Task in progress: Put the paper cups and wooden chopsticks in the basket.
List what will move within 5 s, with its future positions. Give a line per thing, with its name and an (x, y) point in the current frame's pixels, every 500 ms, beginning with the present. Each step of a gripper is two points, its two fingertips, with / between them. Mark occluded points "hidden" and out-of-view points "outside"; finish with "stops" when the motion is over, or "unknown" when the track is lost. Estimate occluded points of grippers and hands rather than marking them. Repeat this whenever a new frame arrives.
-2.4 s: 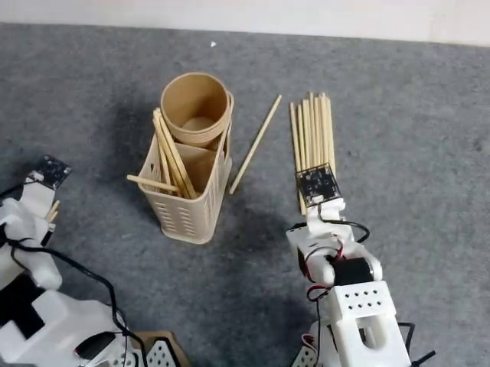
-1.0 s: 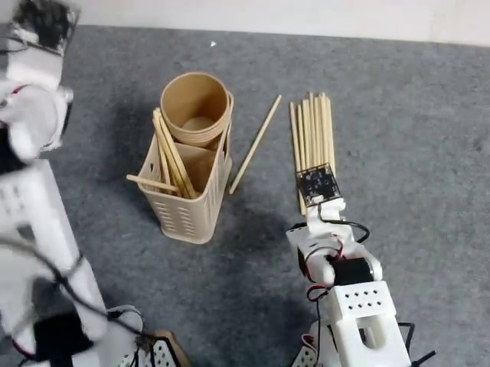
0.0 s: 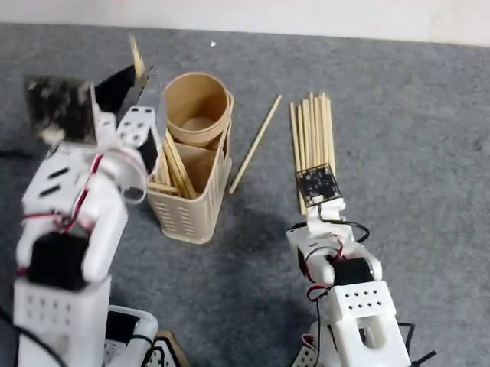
pair of wooden chopsticks: (155, 119) (165, 167) stops
pair of wooden chopsticks: (328, 153) (328, 153) (328, 153) (328, 153) (328, 153) (336, 129) (345, 105) (311, 82) (219, 77) (168, 96) (167, 109)
wooden chopstick: (325, 152) (325, 152) (325, 152) (325, 152) (325, 152) (334, 130) (343, 107) (312, 139) (251, 206) (244, 206) (244, 206)
left gripper: (135, 66)/(152, 67) (76, 97)/(111, 98) (36, 214)/(46, 211) (63, 240)/(72, 237) stops
right gripper: (292, 228)/(301, 224) (306, 218)/(315, 214) (342, 180)/(352, 177) (332, 160)/(349, 159) (325, 158)/(342, 156) (332, 144)/(345, 143) (339, 130)/(349, 130) (305, 112)/(315, 110) (215, 112)/(229, 105) (169, 136)/(184, 124) (170, 134)/(188, 121)

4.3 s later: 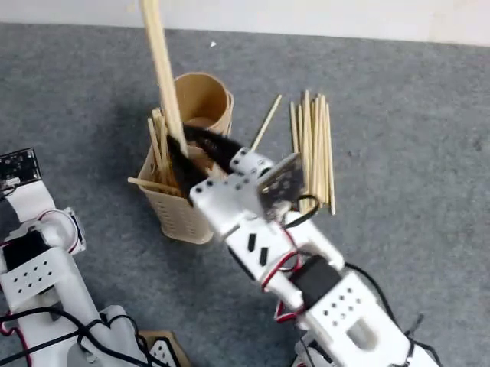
pair of wooden chopsticks: (168, 90) (167, 103) (166, 117) (165, 130) (168, 165) (168, 179) stops
wooden chopstick: (244, 206) (244, 206) (244, 206) (244, 206) (244, 206) (244, 206) (244, 206) (261, 195) (275, 188) stops
right gripper: (168, 136)/(182, 125) (170, 135)/(186, 122) (171, 134)/(190, 119) (172, 132)/(194, 116) (235, 158)/(262, 145) (246, 209)/(281, 187) (240, 219)/(280, 191) (273, 196)/(304, 179) (295, 186)/(319, 176) (317, 166)/(336, 163) (324, 164)/(338, 162)

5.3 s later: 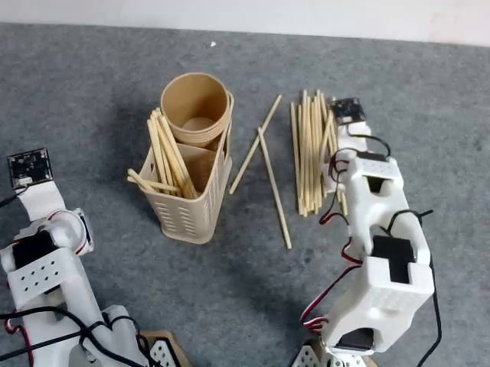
pair of wooden chopsticks: (336, 155) (340, 86) (215, 77) (159, 85) (168, 152) (171, 168) stops
pair of wooden chopsticks: (320, 148) (319, 148) (319, 148) (319, 148) (319, 148) (319, 148) (319, 148) (319, 148) (320, 148) (323, 151) (331, 149)
wooden chopstick: (314, 155) (314, 155) (314, 155) (314, 155) (314, 155) (314, 155) (314, 155) (314, 155) (315, 156) (319, 157) (328, 155)
right gripper: (331, 163)/(340, 162) (337, 125)/(344, 125) (213, 115)/(226, 113) (169, 130)/(180, 125) (174, 135)/(203, 116) (220, 141)/(249, 125) (276, 148)/(297, 139) (319, 152)/(335, 150) (314, 149)/(332, 147) (315, 151)/(332, 149) (327, 151)/(337, 150)

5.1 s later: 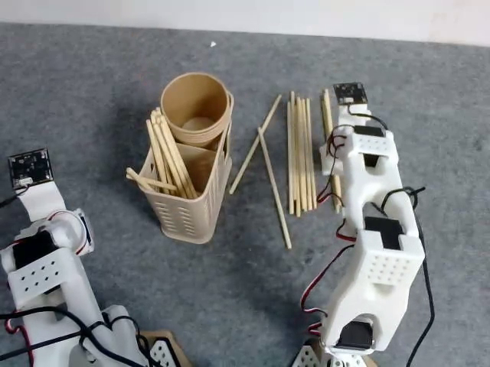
pair of wooden chopsticks: (333, 149) (275, 75) (205, 55) (171, 82) (166, 146) (163, 180) stops
wooden chopstick: (330, 154) (268, 186) hidden (232, 164) stops
right gripper: (329, 151)/(338, 150) (267, 92)/(280, 90) (199, 89)/(214, 85) (172, 124)/(186, 117) (185, 123)/(212, 108) (259, 129)/(288, 119) (304, 148)/(325, 144) (305, 156)/(323, 154) (308, 158)/(323, 156) (305, 163)/(321, 161) (306, 165)/(323, 164)

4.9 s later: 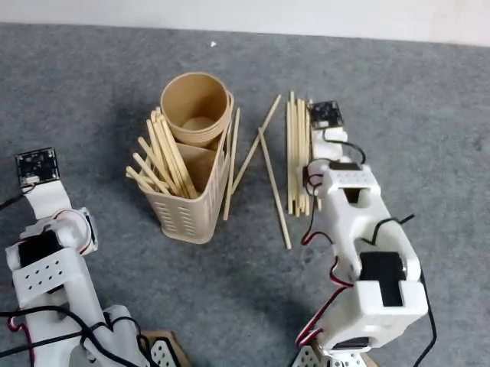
pair of wooden chopsticks: (312, 154) (312, 154) (311, 156) (316, 155) (314, 145) (316, 87) (224, 74) (146, 79) (139, 120) (167, 173) (168, 174)
wooden chopstick: (302, 154) (302, 154) (303, 156) (312, 155) (311, 146) (313, 99) (245, 161) (201, 249) (188, 284) stops
left gripper: (77, 242)/(86, 239) (77, 242)/(86, 239) (77, 242)/(86, 239) (77, 242)/(86, 239) (77, 242)/(86, 239) (77, 242)/(86, 239) (77, 242)/(86, 239) (77, 242)/(86, 239) (77, 242)/(86, 239) (73, 239)/(82, 237) (53, 232)/(63, 231)
right gripper: (306, 165)/(323, 164) (303, 166)/(321, 164) (300, 167)/(318, 164) (310, 165)/(322, 163) (309, 158)/(318, 156) (307, 114)/(318, 115) (224, 113)/(242, 113) (160, 120)/(172, 116) (148, 124)/(168, 109) (179, 125)/(209, 103) (269, 143)/(279, 140)

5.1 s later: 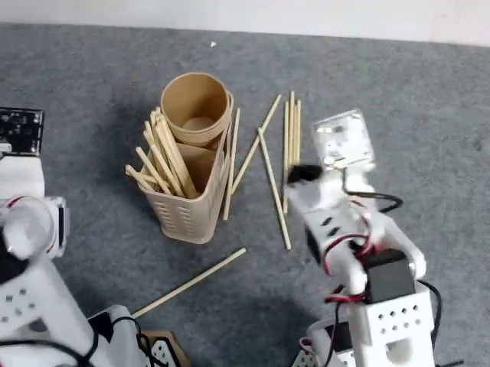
pair of wooden chopsticks: (292, 154) (292, 154) (292, 154) (291, 154) (291, 154) (291, 154) (292, 153) (293, 154) (298, 141) (272, 97) (227, 54)
wooden chopstick: (298, 156) (298, 156) (298, 156) (299, 155) (299, 154) (298, 154) (299, 154) (306, 156) (310, 157) stops
left gripper: (47, 234)/(58, 234) (69, 243)/(80, 245) (78, 226)/(87, 222) (87, 227)/(96, 224) stops
right gripper: (292, 167)/(301, 165) (309, 232)/(318, 228) (297, 172)/(314, 169) (294, 161)/(311, 159) (286, 157)/(303, 154) (284, 157)/(298, 154) (288, 156)/(300, 154) (288, 157)/(301, 155) (294, 147)/(305, 145) (267, 116)/(278, 114) (217, 86)/(234, 81)

